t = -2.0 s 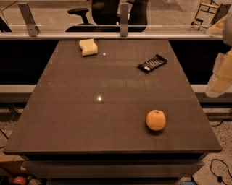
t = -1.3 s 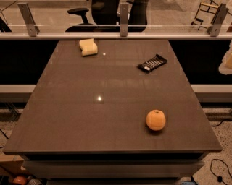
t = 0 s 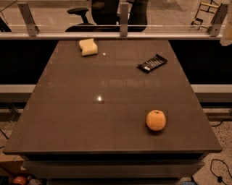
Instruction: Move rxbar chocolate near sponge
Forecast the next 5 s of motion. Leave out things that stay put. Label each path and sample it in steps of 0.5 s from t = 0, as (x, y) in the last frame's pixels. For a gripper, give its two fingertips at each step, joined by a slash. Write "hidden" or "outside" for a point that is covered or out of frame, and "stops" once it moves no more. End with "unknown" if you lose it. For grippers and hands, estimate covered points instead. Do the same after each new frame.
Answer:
robot gripper with yellow fingers: (231, 0)/(225, 44) (225, 0)/(219, 41) (212, 0)/(212, 49) (198, 4)/(205, 62) (188, 14)/(200, 66) (182, 20)/(201, 65) (177, 20)/(200, 61) (171, 19)/(196, 59) (163, 19)/(189, 57) (158, 25)/(185, 60) (155, 33)/(183, 65)

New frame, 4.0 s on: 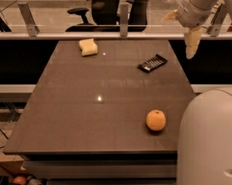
robot gripper with yellow fingers: (163, 19)/(189, 57) (158, 25)/(185, 60) (155, 33)/(183, 65) (154, 40)/(182, 69) (153, 43)/(180, 71) (146, 45)/(174, 70) (144, 51)/(167, 70) (145, 58)/(163, 70) (148, 60)/(161, 69) (149, 60)/(159, 68) (148, 60)/(159, 67)

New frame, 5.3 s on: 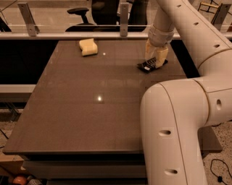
black chocolate rxbar: (153, 64) (152, 62) (151, 60) (151, 56) (152, 56) (147, 50) (143, 43) (137, 40) (132, 40) (126, 43) (122, 47)
robot gripper with yellow fingers: (148, 59)/(158, 67) (147, 57)/(157, 65) (146, 55)/(156, 64) (146, 51)/(157, 60) (146, 50)/(157, 60) (143, 44)/(154, 54) (138, 38)/(149, 47) (133, 35)/(144, 45) (127, 35)/(138, 44) (121, 38)/(132, 46) (117, 43)/(128, 50)

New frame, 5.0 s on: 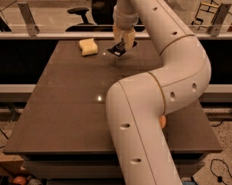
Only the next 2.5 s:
black chocolate rxbar: (122, 47) (119, 51) (116, 52) (116, 52) (114, 51) (112, 52)
robot gripper with yellow fingers: (117, 43)/(128, 50) (114, 46)/(124, 54) (111, 48)/(121, 55) (111, 48)/(121, 55) (109, 47)/(120, 54) (105, 45)/(117, 53)

